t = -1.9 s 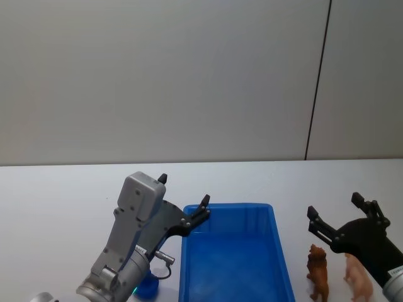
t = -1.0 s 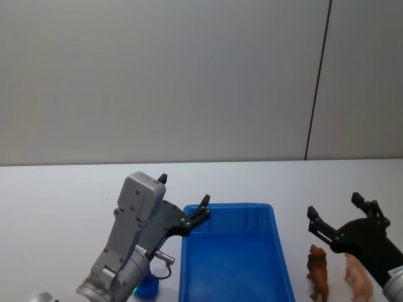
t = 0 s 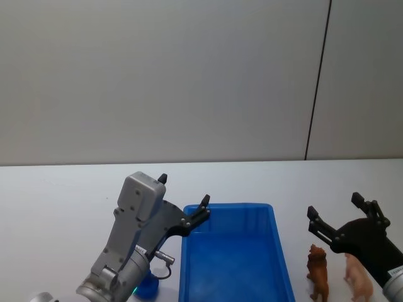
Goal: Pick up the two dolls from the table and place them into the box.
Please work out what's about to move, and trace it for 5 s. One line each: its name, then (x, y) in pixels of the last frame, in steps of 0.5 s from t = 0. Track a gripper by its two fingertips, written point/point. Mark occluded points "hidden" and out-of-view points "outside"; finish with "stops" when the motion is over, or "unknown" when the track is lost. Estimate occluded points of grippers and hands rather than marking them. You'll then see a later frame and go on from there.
pink toy pig: (358, 277) (358, 277) (358, 277) (358, 277) (358, 277) (358, 277) (358, 276) (358, 270) (355, 247) (326, 221) (280, 226)
robot's right gripper: (310, 211)/(352, 197) (317, 211)/(359, 199) (333, 225)/(376, 217) (343, 248)/(386, 242) (346, 265)/(388, 261) (344, 276)/(385, 272) (343, 281)/(372, 277) (349, 280)/(364, 277) (344, 254)/(360, 250) (316, 232)/(331, 226) (272, 238)/(285, 231)

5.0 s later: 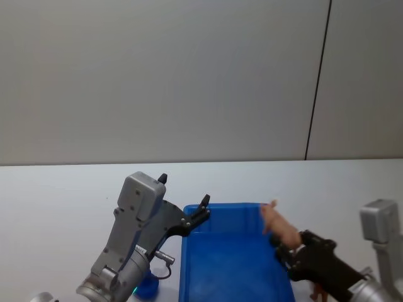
pink toy pig: (280, 226) (251, 260) (222, 293) stops
brown toy lion: (318, 272) (318, 272) (318, 272) (318, 272) (318, 272) (318, 272) (318, 272) (318, 272) (312, 259) (306, 245) (292, 235)
robot's right gripper: (272, 238)/(285, 231) (240, 252)/(260, 239) (244, 254)/(276, 234) (277, 249)/(313, 231) (306, 252)/(345, 238) (314, 264)/(353, 253) (309, 271)/(349, 261) (308, 278)/(338, 271) (310, 284)/(323, 282) (306, 266)/(318, 262) (291, 243)/(303, 238)

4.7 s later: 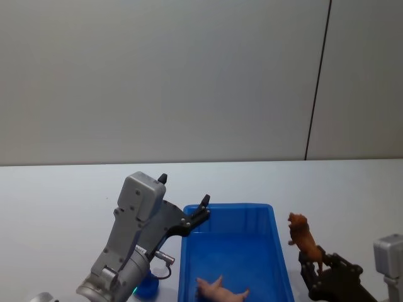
brown toy lion: (304, 239) (284, 233) (264, 231) (245, 246) (227, 261) (223, 264) stops
robot's left gripper: (164, 177)/(204, 197) (164, 177)/(204, 197) (164, 177)/(204, 197) (164, 177)/(204, 197) (164, 177)/(204, 197) (164, 177)/(204, 197) (162, 178)/(202, 198) (152, 184)/(191, 204) (145, 201)/(183, 220) (136, 219)/(172, 238) (125, 233)/(160, 251)
robot's right gripper: (301, 254)/(314, 250) (282, 242)/(293, 237) (260, 243)/(275, 236) (249, 241)/(278, 226) (269, 236)/(305, 221) (301, 235)/(341, 225) (315, 236)/(356, 228) (320, 237)/(361, 229) stops

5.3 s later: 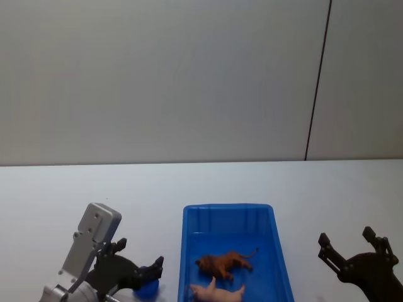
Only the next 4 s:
round blue toy: (145, 284) (145, 284) (145, 282) (147, 275) (157, 247) (177, 229) (206, 228) (242, 280) (240, 284)
robot's left gripper: (123, 242)/(158, 260) (126, 255)/(157, 272) (133, 264)/(148, 273) (139, 262)/(147, 267) (147, 232)/(153, 236) (170, 213)/(174, 216) (196, 210)/(206, 219) (203, 206)/(226, 229) (202, 204)/(232, 234)

